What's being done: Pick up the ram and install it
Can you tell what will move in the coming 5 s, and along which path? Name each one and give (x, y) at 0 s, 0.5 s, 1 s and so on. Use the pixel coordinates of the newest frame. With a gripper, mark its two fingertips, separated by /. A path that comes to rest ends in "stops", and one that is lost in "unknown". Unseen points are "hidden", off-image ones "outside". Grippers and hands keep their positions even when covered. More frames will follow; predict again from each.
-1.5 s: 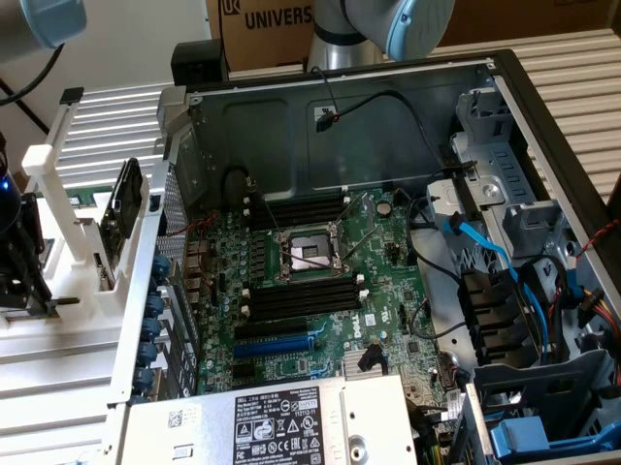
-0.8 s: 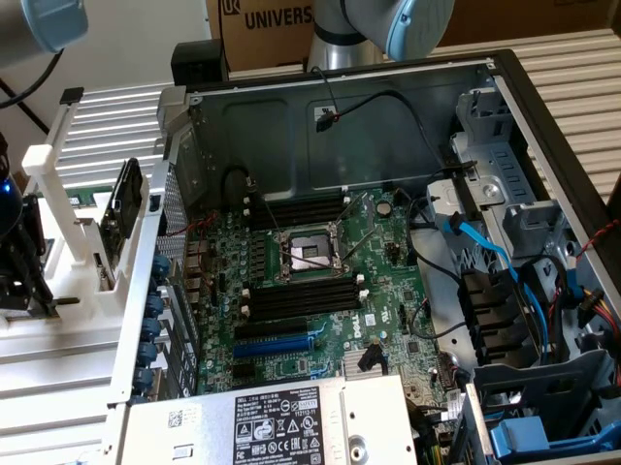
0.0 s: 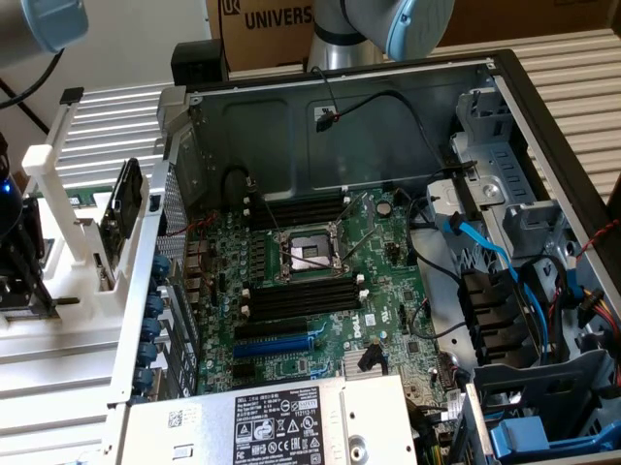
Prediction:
green RAM stick: (27, 307) (26, 306) (26, 305) (25, 304) (24, 302) (19, 294) (13, 284) (9, 271) (6, 258) (2, 245) (0, 233)
black two-finger gripper: (42, 309)/(44, 304) (40, 307)/(42, 303) (39, 306)/(41, 301) (38, 304)/(39, 299) (36, 303)/(38, 298) (31, 294)/(33, 289) (25, 283)/(27, 278) outside outside outside outside

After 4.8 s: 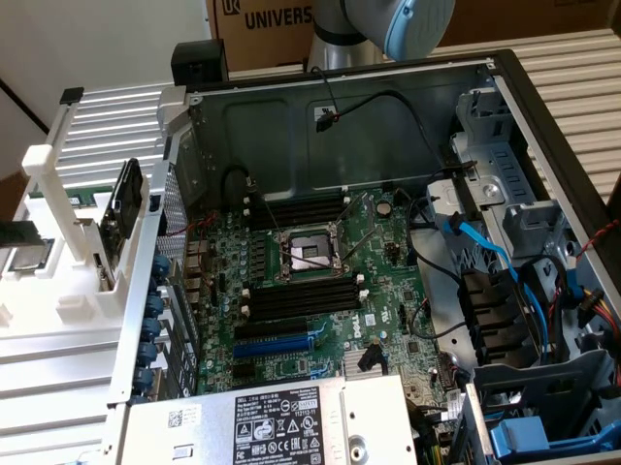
green RAM stick: (0, 237) (0, 227) (0, 217) (0, 206) (0, 193) (0, 187) (0, 174) (3, 165) (19, 155) (37, 144) (50, 132)
black two-finger gripper: outside outside outside outside (0, 188)/(0, 183) (1, 182)/(2, 178) (7, 171)/(9, 167) (13, 163)/(15, 158) (28, 154)/(30, 149) (47, 143)/(49, 139) (59, 132)/(61, 127)

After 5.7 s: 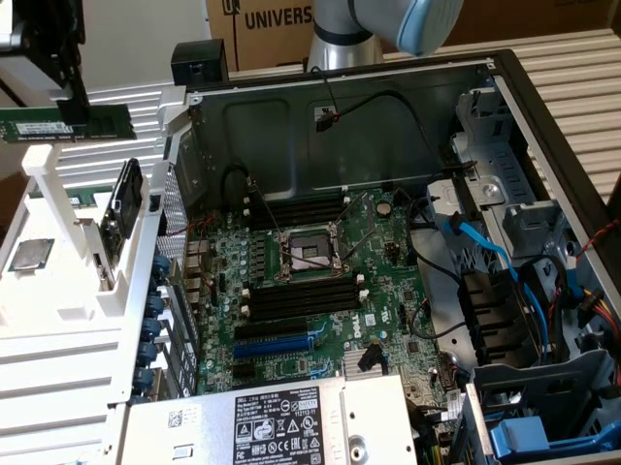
green RAM stick: (66, 124) (82, 121) (98, 118) (114, 115) (130, 113) (159, 109) (197, 104) (235, 100) (251, 104) (262, 110) (271, 116)
black two-finger gripper: (75, 124)/(77, 119) (92, 121)/(93, 116) (109, 118)/(110, 113) (126, 115)/(127, 111) (143, 113)/(144, 108) (173, 109)/(173, 104) (212, 105)/(212, 100) (250, 101)/(250, 96) (267, 104)/(267, 99) (278, 110)/(278, 105) (287, 116)/(287, 111)

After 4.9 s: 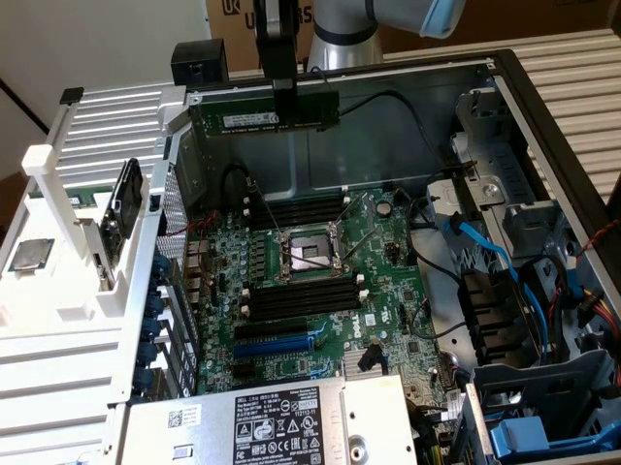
green RAM stick: (271, 114) (272, 122) (274, 130) (276, 138) (279, 147) (282, 156) (283, 163) (286, 169) (289, 176) (290, 183) (292, 193)
black two-finger gripper: (286, 114)/(286, 109) (288, 122)/(288, 117) (290, 130)/(290, 125) (292, 138)/(292, 133) (295, 147)/(295, 142) (298, 155)/(298, 150) (300, 161)/(300, 157) (302, 167)/(302, 162) (305, 174)/(305, 169) (306, 182)/(306, 177) (308, 191)/(308, 186)

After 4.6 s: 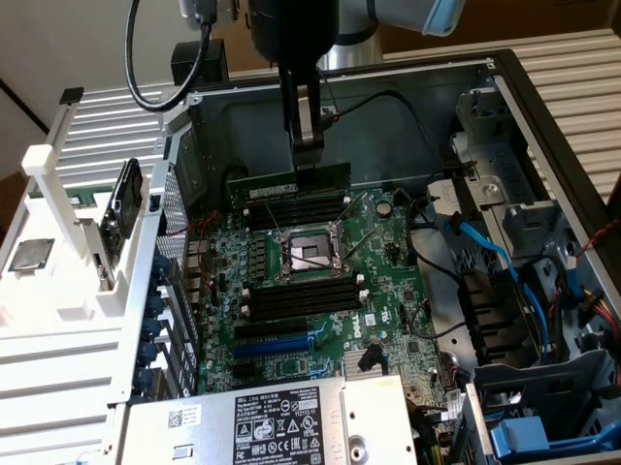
green RAM stick: (290, 185) (292, 195) (294, 205) (296, 215) (298, 225) (299, 234) (301, 243) (302, 252) (303, 262) stops
black two-finger gripper: (307, 183)/(307, 178) (309, 193)/(308, 188) (311, 203)/(310, 199) (313, 214)/(312, 209) (315, 224)/(314, 219) (316, 233)/(315, 228) (318, 242)/(317, 237) (319, 251)/(318, 247) (320, 261)/(319, 256) stops

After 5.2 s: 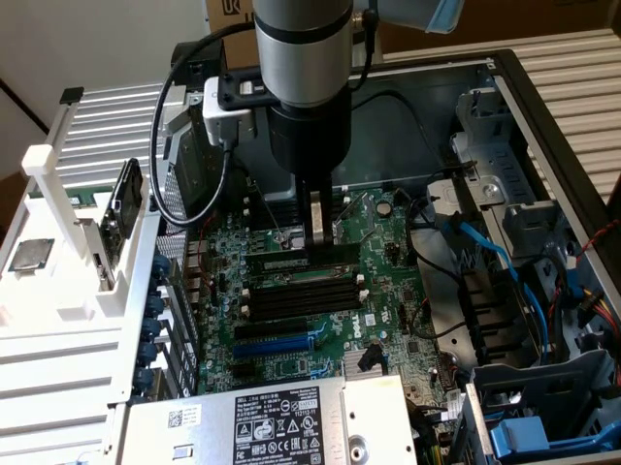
green RAM stick: (303, 259) (303, 259) (303, 259) (303, 259) (301, 259) (301, 259) (301, 265) (301, 270) (301, 273) stops
black two-finger gripper: (320, 258)/(319, 253) (320, 258)/(319, 253) (320, 258)/(319, 253) (320, 258)/(319, 253) (319, 258)/(318, 253) (319, 258)/(318, 253) (320, 264)/(319, 259) (320, 269)/(319, 264) stops

